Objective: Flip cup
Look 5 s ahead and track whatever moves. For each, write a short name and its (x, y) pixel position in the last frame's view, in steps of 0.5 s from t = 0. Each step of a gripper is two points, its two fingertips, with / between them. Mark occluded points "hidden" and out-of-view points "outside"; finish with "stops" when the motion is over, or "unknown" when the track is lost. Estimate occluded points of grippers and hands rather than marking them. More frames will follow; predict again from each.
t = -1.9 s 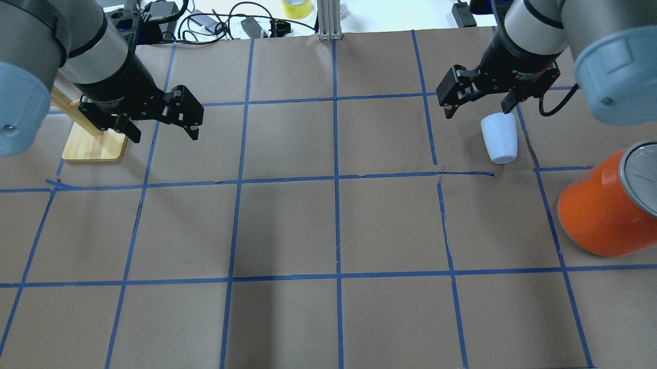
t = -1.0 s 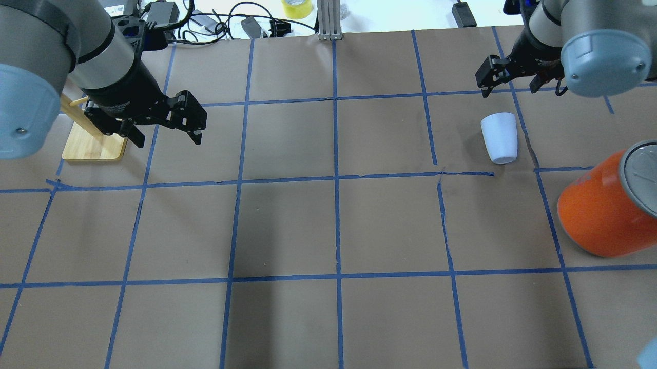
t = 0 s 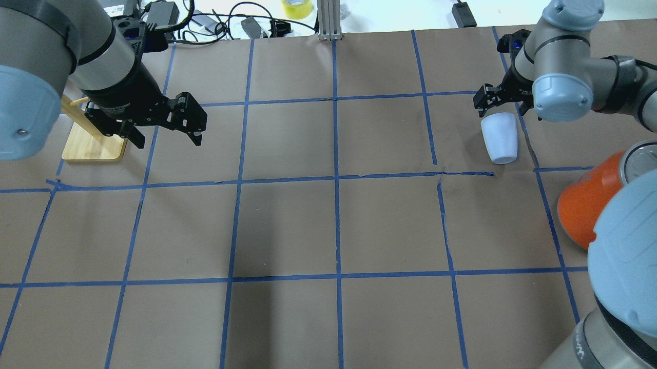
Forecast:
pale blue cup: (500, 137) (500, 137) (500, 137) (500, 137) (502, 136) (469, 126) (398, 133) (350, 149) (326, 158) (317, 164) (309, 170)
robot's right gripper: (483, 112)/(520, 111) (482, 122)/(518, 121) (484, 127)/(519, 127) (482, 130)/(516, 130) (483, 130)/(513, 130) (462, 111)/(493, 108) (374, 127)/(401, 115) (326, 152)/(344, 128) (311, 170)/(316, 141) (301, 184)/(300, 154) (298, 187)/(296, 158)

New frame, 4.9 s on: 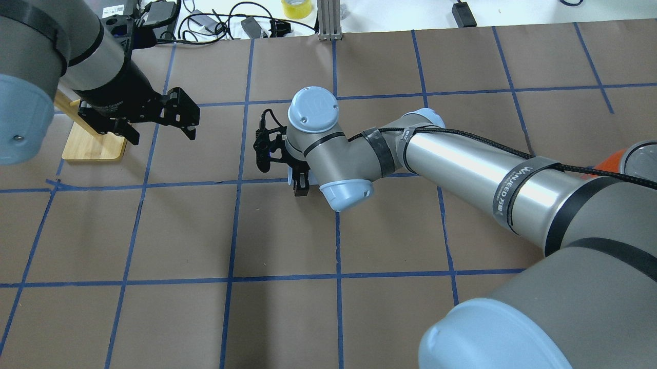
pale blue cup: (309, 169) (309, 171) (307, 169) (306, 165) (306, 168) (306, 170) (306, 171) (306, 171) (306, 171) (292, 161) (266, 140)
robot's left gripper: (140, 140)/(191, 135) (139, 142)/(190, 137) (139, 142)/(191, 137) (141, 142)/(192, 137) (143, 145)/(193, 141) (194, 138)/(236, 131) (238, 149)/(271, 139) (267, 165)/(295, 151) (285, 174)/(311, 160) (298, 164)/(307, 158) (292, 137)/(295, 135)
robot's right gripper: (297, 187)/(296, 158) (299, 189)/(296, 160) (300, 184)/(300, 152) (307, 173)/(312, 139) (339, 156)/(351, 121) (390, 141)/(417, 110) (455, 120)/(501, 100) (469, 108)/(523, 102) (472, 112)/(529, 109) (476, 101)/(534, 97) (476, 90)/(533, 87)

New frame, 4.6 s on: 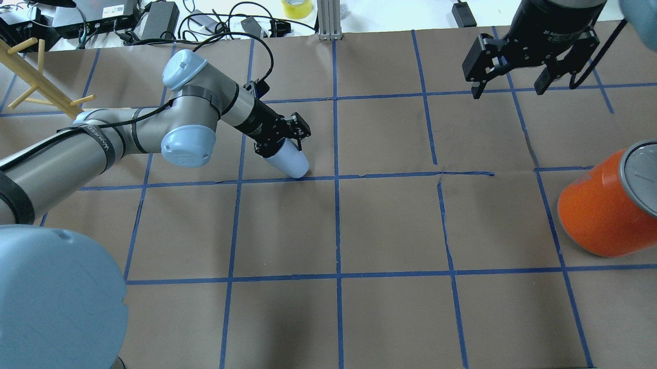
pale blue cup: (287, 158) (257, 133) (225, 114) (193, 117) (188, 123) stops
robot's left gripper: (300, 152)/(304, 150) (283, 133)/(286, 132) (242, 111)/(244, 110) (209, 117)/(211, 117) (205, 124)/(207, 124) (195, 123)/(211, 120) (170, 116)/(207, 109) (134, 109)/(181, 101) (122, 113)/(175, 106) (123, 124)/(178, 118) (122, 127)/(177, 121)
robot's right gripper: (476, 94)/(534, 91) (476, 91)/(533, 87) (478, 90)/(538, 86) (477, 90)/(536, 86) (487, 91)/(546, 86) (477, 90)/(536, 86) (464, 71)/(521, 69) (465, 68)/(522, 63) (467, 66)/(524, 62) (465, 74)/(521, 70) (464, 70)/(520, 67)

